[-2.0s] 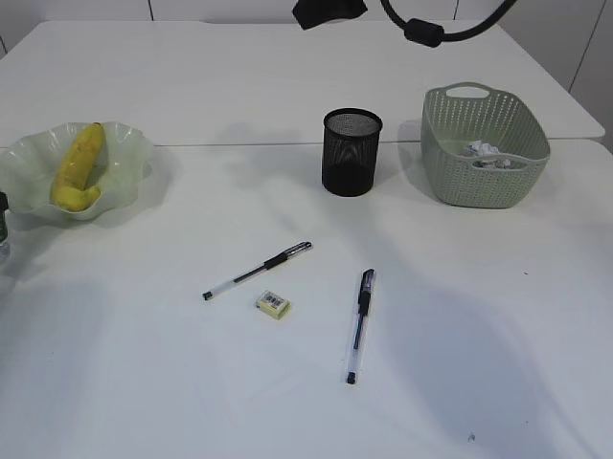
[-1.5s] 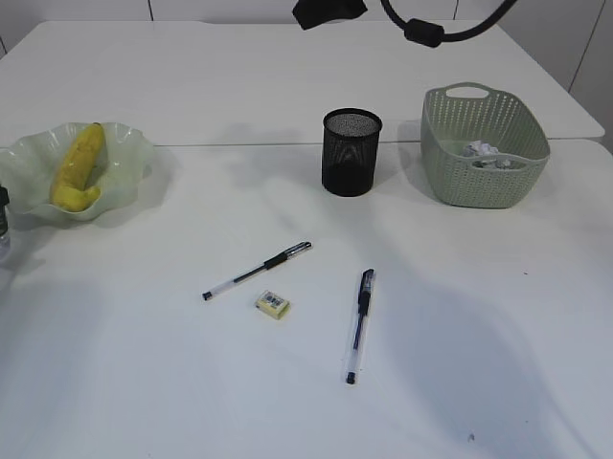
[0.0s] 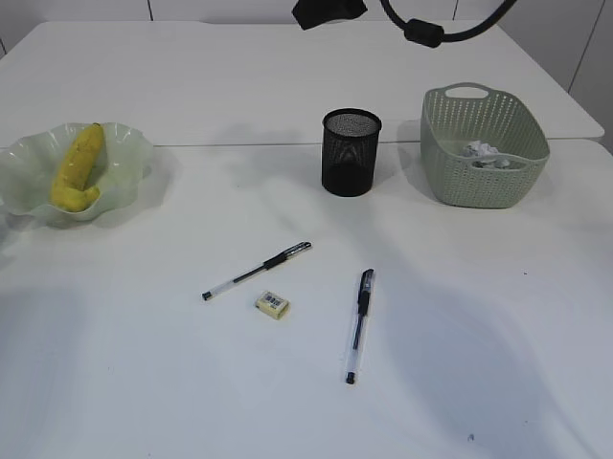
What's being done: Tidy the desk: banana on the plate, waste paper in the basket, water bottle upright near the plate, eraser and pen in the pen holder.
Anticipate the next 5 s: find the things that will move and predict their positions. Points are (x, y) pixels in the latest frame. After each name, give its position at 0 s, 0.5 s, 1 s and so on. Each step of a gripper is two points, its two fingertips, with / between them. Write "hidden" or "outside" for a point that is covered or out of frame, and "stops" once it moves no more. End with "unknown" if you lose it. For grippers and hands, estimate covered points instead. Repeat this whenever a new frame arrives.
robot's left gripper: outside outside outside outside outside outside outside/(0, 213) outside/(1, 213) outside/(1, 214) outside/(8, 225) outside/(9, 228)

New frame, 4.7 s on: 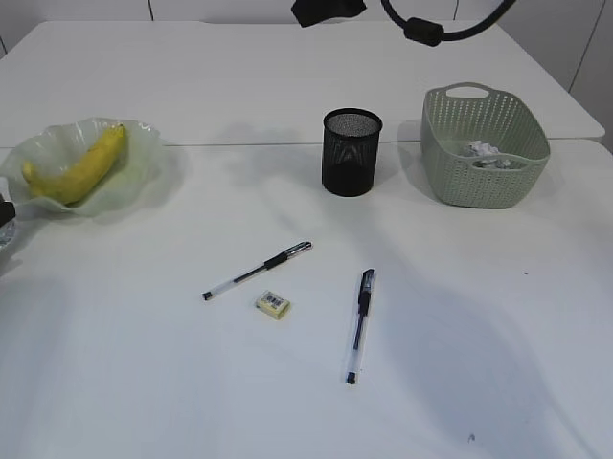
clear water bottle with green label: (5, 213) (6, 213) (8, 207) (11, 199) stops
pale green wavy plate: (81, 166) (83, 166) (88, 165) (93, 165) stops
robot's left gripper: outside/(10, 231) outside/(9, 228) outside outside/(16, 196) outside/(14, 175) outside outside outside outside stops
robot's right gripper: (305, 15)/outside (305, 13)/outside (306, 13)/outside (306, 13)/outside (308, 17)/outside (308, 17)/outside (310, 25)/(339, 0) (301, 47)/(328, 30) outside outside outside

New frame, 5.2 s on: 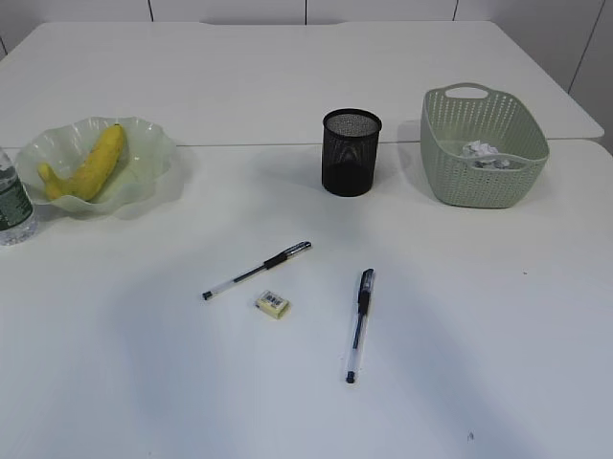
robot's right gripper: outside outside outside outside (596, 79)/outside (461, 175)/(518, 172) (392, 224)/(438, 221) (359, 240)/(401, 238) (359, 242)/(400, 239) (357, 250)/(397, 245) (316, 315)/(348, 286)

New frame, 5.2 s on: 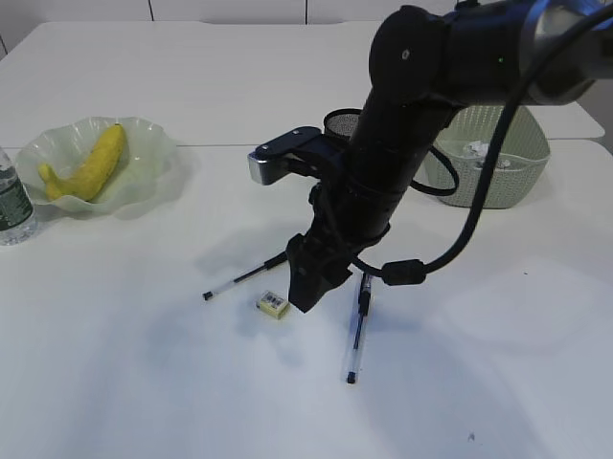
robot's right gripper: (301, 305)/(331, 272) (274, 273)/(309, 247) (272, 292)/(308, 268) (261, 278)/(297, 255) (256, 294)/(290, 271) (249, 314)/(279, 281) (253, 309)/(281, 275) (251, 306)/(280, 272) (246, 297)/(275, 264) (249, 307)/(277, 274) (249, 307)/(278, 275)

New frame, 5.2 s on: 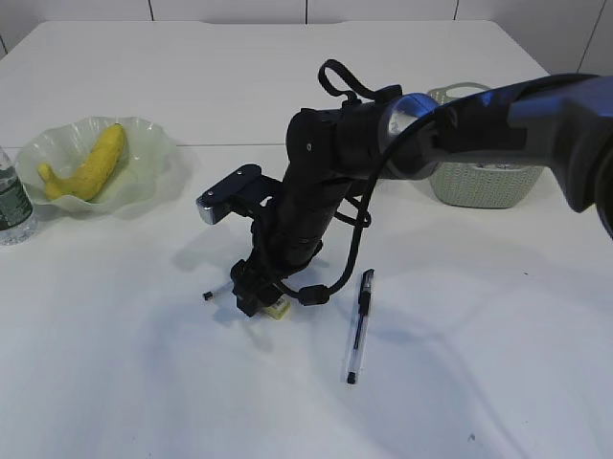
robot's right gripper: (249, 307)/(278, 274) (247, 304)/(277, 272) (244, 299)/(277, 270) (251, 315)/(284, 285) (257, 327)/(290, 297) (260, 332)/(293, 302) (257, 327)/(290, 297) (252, 317)/(285, 288) (250, 313)/(283, 284) (227, 290)/(264, 266) (222, 278)/(257, 257)

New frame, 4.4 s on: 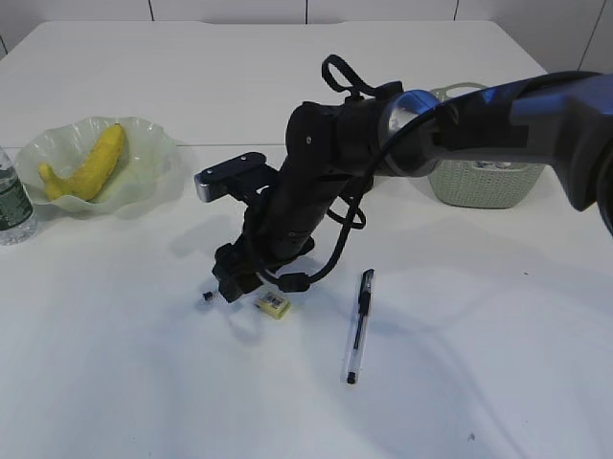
robot's right gripper: (232, 294)/(268, 269) (223, 279)/(259, 256) (222, 270)/(253, 251) (227, 285)/(258, 265) (236, 302)/(265, 281) (256, 316)/(282, 291) (268, 322)/(293, 296) (268, 322)/(293, 296) (276, 321)/(289, 307) (277, 320)/(287, 309) (275, 322)/(286, 311)

